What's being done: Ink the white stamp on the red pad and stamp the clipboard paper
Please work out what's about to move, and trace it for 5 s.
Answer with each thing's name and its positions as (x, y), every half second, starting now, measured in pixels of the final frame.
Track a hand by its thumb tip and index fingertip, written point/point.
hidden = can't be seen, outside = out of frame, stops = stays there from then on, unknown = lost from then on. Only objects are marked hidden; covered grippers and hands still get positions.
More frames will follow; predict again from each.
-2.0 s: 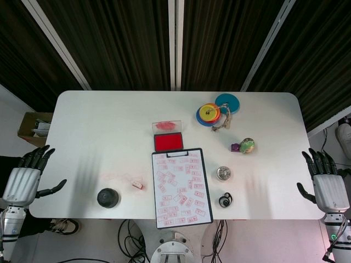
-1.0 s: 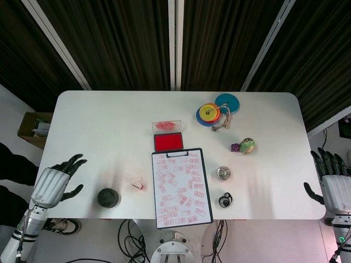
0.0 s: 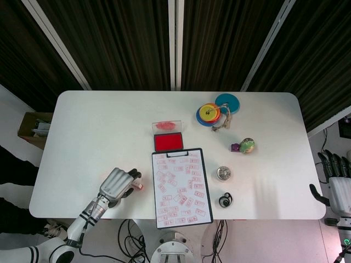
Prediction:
small white stamp: (137, 185) (137, 185) (137, 185) (138, 184) (145, 173) (160, 148) (163, 139) (166, 140) (165, 139) (166, 142) (173, 155)
left robot hand: (132, 189)/(139, 176) (134, 187)/(139, 179) (135, 187)/(139, 181) (137, 187)/(140, 180) (145, 176)/(146, 169) (159, 152)/(160, 145) (163, 142)/(163, 135) (166, 142)/(167, 136) (165, 142)/(166, 135) (166, 145)/(168, 138) (173, 158)/(175, 151)
right robot hand: (310, 185)/(318, 153) (311, 184)/(318, 152) (311, 184)/(319, 152) (311, 184)/(319, 152) (313, 183)/(320, 152) (314, 183)/(322, 151) (319, 183)/(328, 151) (319, 182)/(327, 151) (318, 183)/(327, 152) (317, 183)/(325, 152) (313, 183)/(320, 151)

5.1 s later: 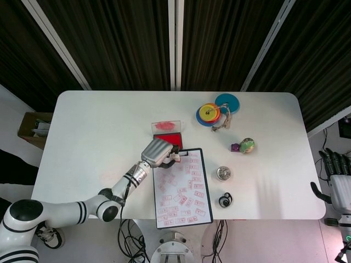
small white stamp: (174, 157) (176, 173) (178, 172) (181, 173) (181, 172) (181, 173) (180, 173) (179, 169) (170, 165) (143, 170) (129, 179)
left robot hand: (174, 161)/(176, 153) (175, 176)/(177, 169) (177, 175)/(180, 169) (180, 176)/(183, 170) (180, 176)/(183, 169) (180, 176)/(182, 170) (180, 176)/(182, 170) (178, 172)/(180, 166) (169, 168)/(172, 161) (142, 173)/(144, 166) (128, 182)/(130, 175)
right robot hand: (312, 182)/(319, 151) (312, 184)/(319, 152) (314, 184)/(322, 152) (316, 184)/(324, 152) (316, 184)/(325, 152) (317, 184)/(325, 152) (317, 185)/(326, 153) (316, 184)/(324, 152) (313, 184)/(321, 152) (307, 184)/(313, 153) (306, 186)/(312, 155)

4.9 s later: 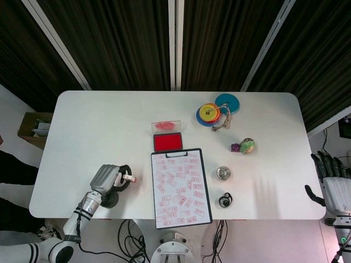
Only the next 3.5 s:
small white stamp: (129, 178) (127, 181) (127, 183) (126, 184) (127, 184) stops
left robot hand: (129, 181)/(130, 174) (127, 184)/(128, 178) (126, 186)/(127, 179) (126, 186)/(127, 180) (126, 187)/(127, 180) (124, 187)/(128, 175) (109, 184)/(111, 163) (73, 177)/(64, 151)

